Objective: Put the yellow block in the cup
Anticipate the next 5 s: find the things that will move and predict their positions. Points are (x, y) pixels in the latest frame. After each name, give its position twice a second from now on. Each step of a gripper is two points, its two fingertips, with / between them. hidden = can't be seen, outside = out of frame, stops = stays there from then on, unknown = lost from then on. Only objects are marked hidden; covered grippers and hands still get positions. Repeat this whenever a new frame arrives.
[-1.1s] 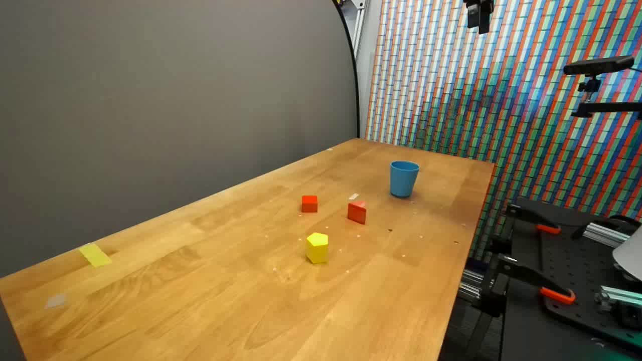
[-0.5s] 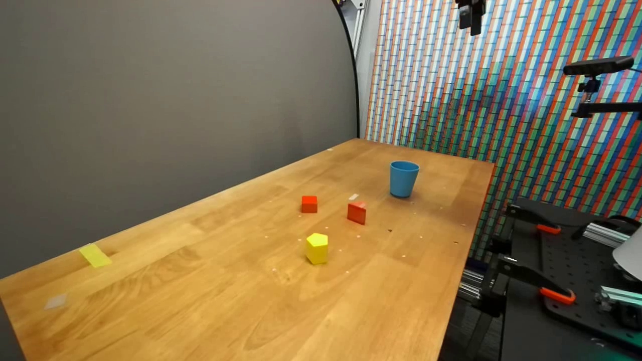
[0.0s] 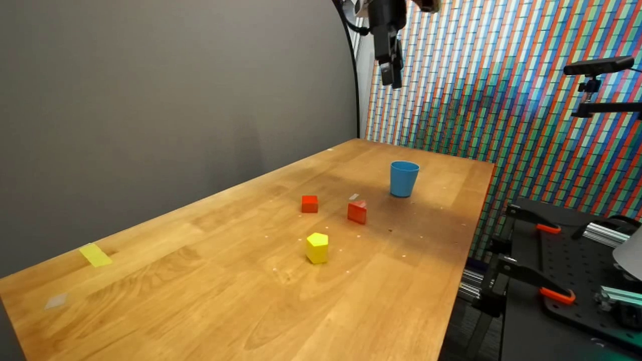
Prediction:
yellow block: (317, 248) (317, 248) (317, 248) (317, 248) (317, 248) (316, 246) (311, 219) (322, 146) (373, 124) (397, 135) (402, 149)
gripper: (397, 89)/(389, 86) (359, 153)/(352, 156) (353, 201)/(351, 212) (343, 229)/(351, 249) (325, 237)/(336, 261) (322, 244)/(330, 263) (309, 225)/(313, 236) (324, 144)/(322, 152) (383, 125)/(378, 130) (404, 142)/(396, 144) (408, 157)/(398, 159)

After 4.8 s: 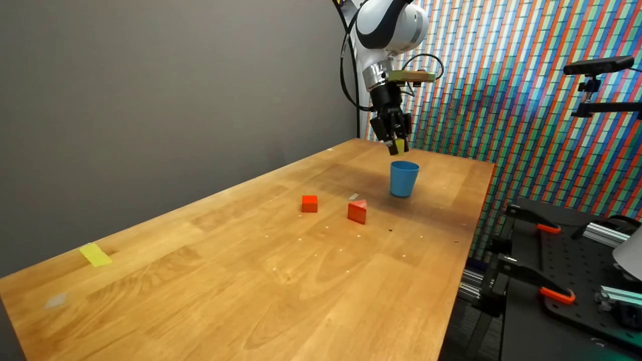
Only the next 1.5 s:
gripper: (405, 153)/(396, 155) (412, 159)/(402, 161) (416, 162)/(405, 164) (417, 146)/(395, 150)

